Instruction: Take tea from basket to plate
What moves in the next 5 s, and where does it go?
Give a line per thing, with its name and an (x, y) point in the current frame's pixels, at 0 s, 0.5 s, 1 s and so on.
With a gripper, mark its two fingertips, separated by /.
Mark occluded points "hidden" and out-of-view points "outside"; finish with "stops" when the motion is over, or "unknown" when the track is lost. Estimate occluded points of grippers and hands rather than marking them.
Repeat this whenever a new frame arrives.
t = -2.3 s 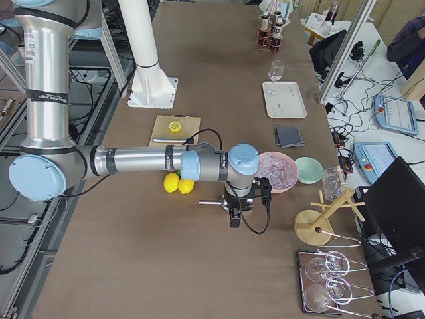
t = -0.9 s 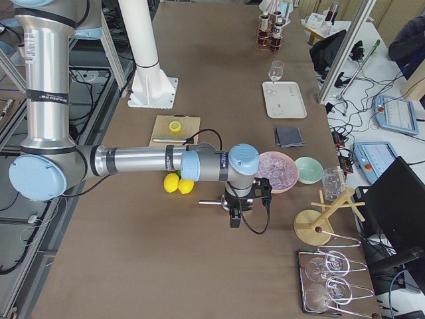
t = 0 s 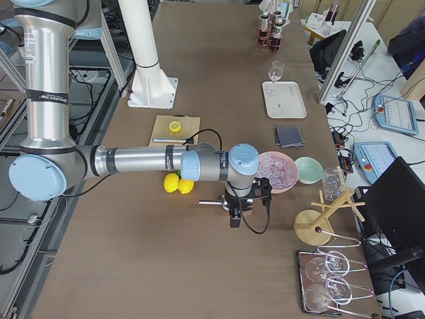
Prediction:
tea bottle with white cap: (275, 27) (275, 27) (275, 27) (275, 27) (275, 27) (275, 27) (275, 27) (275, 27) (274, 26) (273, 23) (268, 21)
robot's left gripper: outside outside outside outside outside outside outside/(279, 0) (266, 2)/(279, 3) (270, 4)/(275, 4) (271, 3)/(274, 3) outside

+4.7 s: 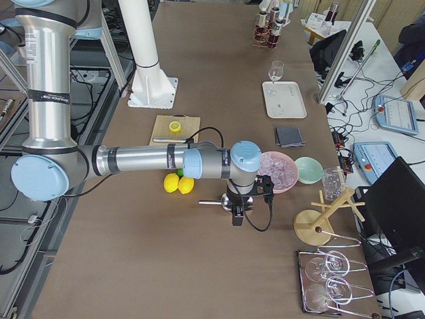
copper wire basket: (267, 31) (259, 32) (250, 34) (244, 43) (237, 53) (233, 59) (230, 65) (226, 69) (222, 73) (219, 77) (224, 80)
tea bottle with white cap: (274, 34) (268, 34) (261, 34) (254, 43) (247, 52) (244, 58) (242, 64) (237, 69) (233, 75) (229, 80) (234, 83)
tea bottle with white cap: (260, 26) (252, 25) (244, 24) (237, 34) (229, 44) (225, 50) (222, 57) (218, 61) (215, 65) (212, 69) (216, 74)
tea bottle with white cap: (272, 22) (264, 20) (255, 19) (249, 27) (243, 35) (240, 41) (236, 47) (232, 52) (228, 57) (225, 62) (231, 65)
robot's left gripper: (271, 0)/(274, 0) outside outside (248, 4)/(251, 4) (236, 13)/(240, 14) (232, 18)/(236, 18) (230, 25)/(233, 25) (226, 32)/(230, 32) (223, 36)/(227, 36) (224, 42)/(228, 42) (225, 46)/(229, 46)

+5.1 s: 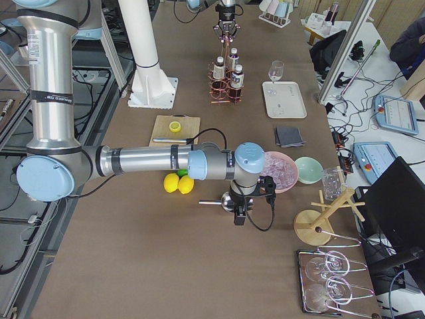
robot's right gripper: (235, 199)/(237, 221) (236, 199)/(238, 221) (236, 199)/(238, 221) (236, 198)/(238, 220) (237, 197)/(239, 219) (237, 194)/(239, 216) (238, 193)/(240, 215) (243, 172)/(248, 193) (257, 123)/(268, 141) (252, 89)/(267, 101) (244, 68)/(259, 76)

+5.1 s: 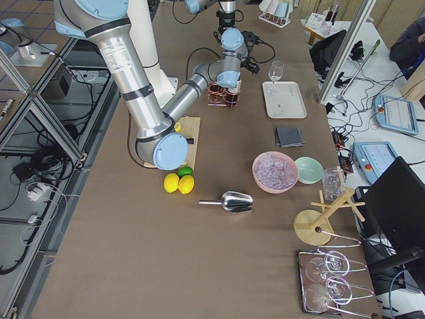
tea bottle with white cap: (234, 89) (234, 89) (234, 89) (234, 89) (234, 89) (233, 89) (233, 89) (234, 85) (235, 80) (237, 75) (253, 73)
robot's right gripper: (239, 65)/(254, 73) (230, 66)/(244, 73) (229, 68)/(242, 74) (229, 70)/(241, 75) (232, 71)/(242, 76) (234, 72)/(242, 76) (235, 73)/(240, 75) (231, 67)/(236, 70) (232, 62)/(238, 65) (239, 56)/(244, 59) (251, 48)/(257, 51)

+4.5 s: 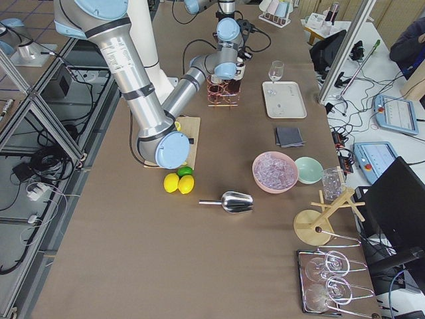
copper wire basket: (224, 85) (224, 85) (224, 85) (224, 85) (224, 85) (225, 85) (228, 83) (232, 75) (237, 65) (241, 55) (245, 45)
tea bottle with white cap: (236, 75) (252, 73) (267, 72) (276, 78) (285, 84) (292, 90) (288, 93) stops
tea bottle with white cap: (216, 80) (216, 80) (216, 80) (216, 80) (216, 80) (217, 79) (220, 76) (225, 68) (230, 59) (234, 49) (239, 38)
tea bottle with white cap: hidden hidden (232, 70) (232, 70) (231, 70) (232, 70) (235, 69) (240, 61) (244, 52) (249, 43) (254, 34)
robot's left gripper: (225, 53)/(228, 53) (225, 53)/(228, 53) (225, 53)/(229, 53) (224, 54)/(228, 54) (224, 54)/(228, 53) (224, 53)/(228, 53) (228, 48)/(232, 48) (235, 39)/(239, 39) (239, 30)/(243, 30) (246, 18)/(249, 18) (250, 8)/(254, 8)
robot's right gripper: (238, 56)/(244, 59) (250, 48)/(256, 51) (274, 50)/(279, 53) (294, 58)/(300, 61) (302, 65)/(307, 68) (297, 71)/(301, 74) (292, 76)/(297, 79) (291, 77)/(296, 80) (289, 77)/(297, 82) (288, 74)/(300, 82) (295, 68)/(309, 78)

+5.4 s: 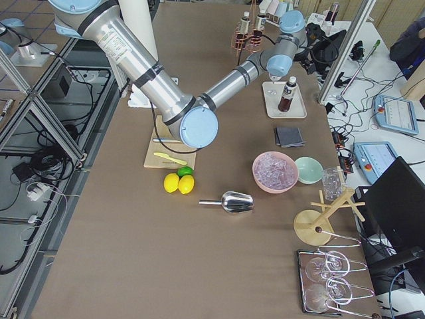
copper wire basket: (248, 37) (252, 32) (257, 29) (262, 28) (267, 26) (269, 27) (270, 28) (271, 30) stops
tea bottle with white cap: (242, 30) (246, 26) (251, 23) (256, 22) (261, 20) (264, 21) (265, 22) (266, 23) stops
tea bottle with white cap: (258, 26) (261, 23) (265, 21) (270, 20) (275, 20) (277, 20) (278, 21) stops
robot's left gripper: (252, 2)/(255, 2) outside outside outside outside outside outside outside outside outside outside
robot's right gripper: (295, 62)/(309, 73) (286, 69)/(296, 83) (279, 89)/(286, 106) (271, 125)/(276, 143) (256, 159)/(261, 180) (239, 181)/(244, 204) (229, 191)/(232, 214) (228, 195)/(231, 219) (228, 198)/(230, 221) stops

